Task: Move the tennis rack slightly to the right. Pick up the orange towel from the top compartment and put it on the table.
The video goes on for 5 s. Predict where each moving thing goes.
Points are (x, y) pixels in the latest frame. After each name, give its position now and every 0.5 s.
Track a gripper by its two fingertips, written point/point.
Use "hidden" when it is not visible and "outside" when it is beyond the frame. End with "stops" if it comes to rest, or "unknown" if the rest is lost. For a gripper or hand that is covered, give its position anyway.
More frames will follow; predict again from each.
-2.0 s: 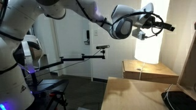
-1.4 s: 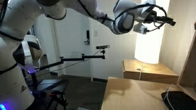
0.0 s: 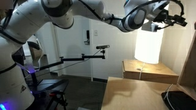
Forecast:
gripper: (186, 24)/(173, 24) (184, 26)/(178, 26) (181, 28)/(179, 27) (183, 28)/(175, 28) (183, 29)/(173, 28) (169, 33)/(160, 31) (172, 31)/(164, 29) (188, 32)/(179, 29) (190, 24)/(181, 24) (194, 20)/(184, 20) outside/(186, 21)

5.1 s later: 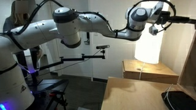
gripper: outside/(186, 21) outside/(192, 21) (192, 20)/(192, 20) (182, 22)/(182, 22) (182, 25)/(179, 25) (182, 25)/(179, 25) (183, 25)/(179, 25) outside/(192, 13) outside outside outside

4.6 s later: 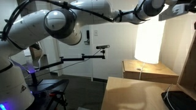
gripper: outside outside outside/(192, 13) outside/(191, 16) outside outside outside outside/(195, 22) outside/(192, 22) outside/(190, 25) outside/(193, 26)

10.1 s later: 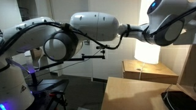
orange towel: hidden hidden (191, 29) (182, 80) (184, 72) (182, 67) (183, 71) (184, 80) (185, 89) (185, 92) (186, 91)

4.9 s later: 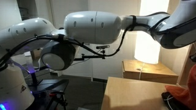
orange towel: (186, 91) (186, 90) (186, 89) (186, 89) (186, 90) (185, 92) (184, 94) (183, 96) stops
gripper: outside outside outside outside outside outside outside (190, 91)/(190, 92) (186, 95)/(186, 95) stops

